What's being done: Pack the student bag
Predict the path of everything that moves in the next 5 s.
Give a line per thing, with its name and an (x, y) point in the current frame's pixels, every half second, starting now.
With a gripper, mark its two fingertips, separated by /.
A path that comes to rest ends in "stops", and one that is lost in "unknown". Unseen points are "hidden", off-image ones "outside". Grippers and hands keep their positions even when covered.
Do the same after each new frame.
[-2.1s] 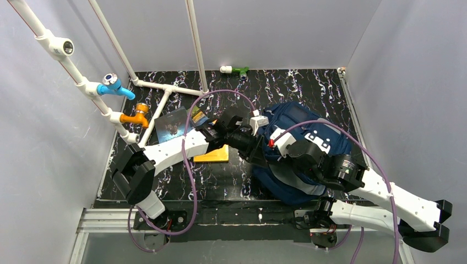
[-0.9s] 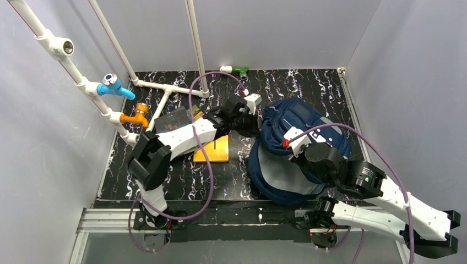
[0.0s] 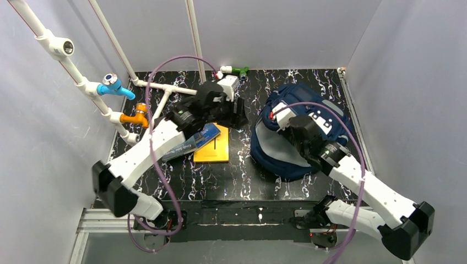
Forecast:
navy blue backpack: (300, 131) (296, 123) (298, 126) stops
dark Wuthering Heights book: (178, 128) (178, 128) (178, 128) (178, 128) (178, 128) (178, 128) (178, 128) (181, 134) (199, 133) (231, 101) (239, 91)
robot's left gripper: (235, 116)/(246, 121) (223, 135)/(235, 141) (208, 132)/(222, 142) (194, 133)/(209, 142) (187, 138)/(202, 147) (186, 141)/(201, 150) (186, 142)/(201, 151) (189, 142)/(205, 151) (202, 142)/(217, 143) (214, 135)/(225, 128) (235, 119)/(246, 112)
robot's right gripper: (292, 127)/(292, 126) (280, 133)/(280, 132) (273, 133)/(291, 117) (210, 135)/(225, 136) (193, 143)/(203, 147) (192, 143)/(198, 146) (187, 146)/(191, 148) (198, 152)/(201, 155) (224, 133)/(226, 136) (254, 110)/(253, 114) (255, 107)/(254, 111)

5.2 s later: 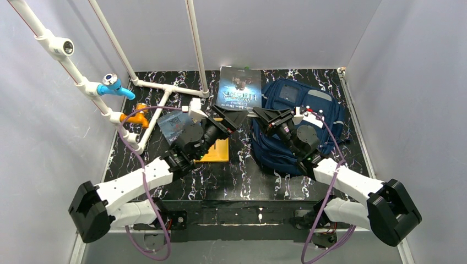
navy blue backpack: (298, 126) (298, 126) (298, 126) (298, 126) (298, 126) (298, 126) (296, 127) (289, 131) (280, 131) (273, 130) (274, 130)
dark Wuthering Heights book: (239, 89) (247, 87) (237, 102) (226, 121) (225, 132) (223, 143) (226, 152) (241, 154) (251, 146) (258, 136) (272, 128)
robot's left gripper: (235, 119)/(246, 112) (243, 108)/(250, 104) (244, 101)/(246, 100) (221, 119)/(223, 118) (217, 141)/(220, 140) (214, 152)/(216, 151) (214, 153)/(216, 152) (221, 156)/(223, 155) (234, 154)/(236, 152) (242, 143)/(244, 142) (257, 134)/(259, 132)
robot's right gripper: (255, 107)/(254, 111) (259, 107)/(258, 110) (260, 109)/(259, 113) (264, 129)/(278, 135) (271, 145)/(288, 137) (278, 152)/(287, 143) (276, 158)/(286, 146) (279, 141)/(279, 141) (279, 125)/(280, 124) (276, 115)/(276, 114) (274, 116)/(275, 115)

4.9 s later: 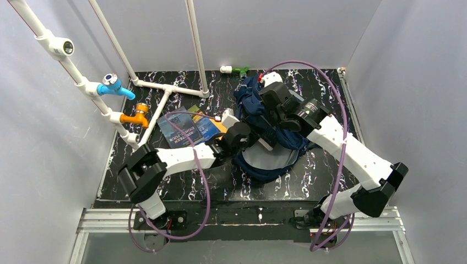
navy blue backpack: (273, 130) (276, 129) (278, 128) (281, 131) (283, 133) stops
dark Wuthering Heights book: (266, 131) (279, 125) (283, 124) (284, 128) (285, 131) (285, 134) (285, 134) hidden hidden hidden hidden
robot's left gripper: (260, 130)/(262, 129) (276, 117)/(278, 115) (274, 123)/(283, 115) (276, 131)/(288, 120) (274, 144)/(289, 133) (258, 140)/(274, 138) (229, 135)/(241, 143) (197, 139)/(213, 148) (192, 149)/(208, 158) (191, 151)/(208, 161) (194, 152)/(211, 160)
robot's right gripper: (276, 116)/(276, 115) (282, 114)/(283, 114) (289, 114)/(290, 113) (298, 111)/(299, 111) (298, 111)/(299, 111) (295, 114)/(296, 114) (275, 145)/(281, 143) (220, 143)/(231, 140) (215, 132)/(226, 134) (213, 128)/(218, 131) (214, 131)/(215, 131)

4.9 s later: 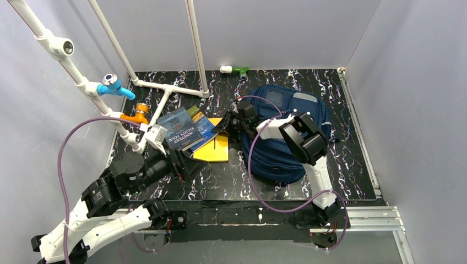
colourful Animal Farm book: (195, 128) (215, 118) (235, 107) (245, 95) (253, 85) (257, 87) (258, 87) (254, 93) (232, 115) (216, 135) (214, 141)
robot's left gripper: (192, 151)/(208, 161) (198, 152)/(214, 159) (210, 148)/(226, 150) (233, 136)/(247, 133) (250, 117)/(261, 111) (255, 105)/(264, 99) (260, 96)/(261, 95) (252, 107)/(253, 107) (224, 133)/(225, 133) (212, 148)/(213, 148) (212, 151)/(213, 151)
robot's right gripper: (212, 130)/(214, 132) (223, 127)/(224, 127) (249, 119)/(249, 120) (261, 108)/(260, 109) (270, 100)/(269, 102) (273, 104)/(272, 105) (276, 105)/(275, 106) (280, 111)/(284, 123) (272, 136)/(293, 131) (267, 165)/(278, 150) (274, 165)/(281, 151)

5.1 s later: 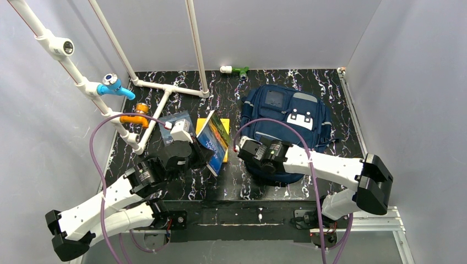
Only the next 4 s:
navy blue backpack: (285, 133) (285, 133) (285, 133) (283, 134) (272, 140) (276, 142) (294, 141) (298, 143) (301, 144)
colourful Animal Farm book: (214, 142) (216, 144) (216, 145) (217, 147) (222, 150) (238, 147) (260, 133) (257, 140) (255, 146)
robot's left gripper: (212, 151)/(213, 151) (215, 153)/(215, 153) (215, 153)/(215, 153) (214, 155)/(215, 155) (225, 157)/(225, 157) (248, 149)/(249, 149) (261, 129)/(261, 129) (249, 138)/(249, 138) (258, 153)/(259, 153)
robot's right gripper: (274, 165)/(281, 151) (274, 170)/(281, 155) (276, 165)/(281, 154) (279, 155)/(279, 154) (280, 137)/(281, 137) (280, 136)/(281, 135) (291, 136)/(292, 135) (292, 124)/(293, 124) (291, 121)/(292, 121)

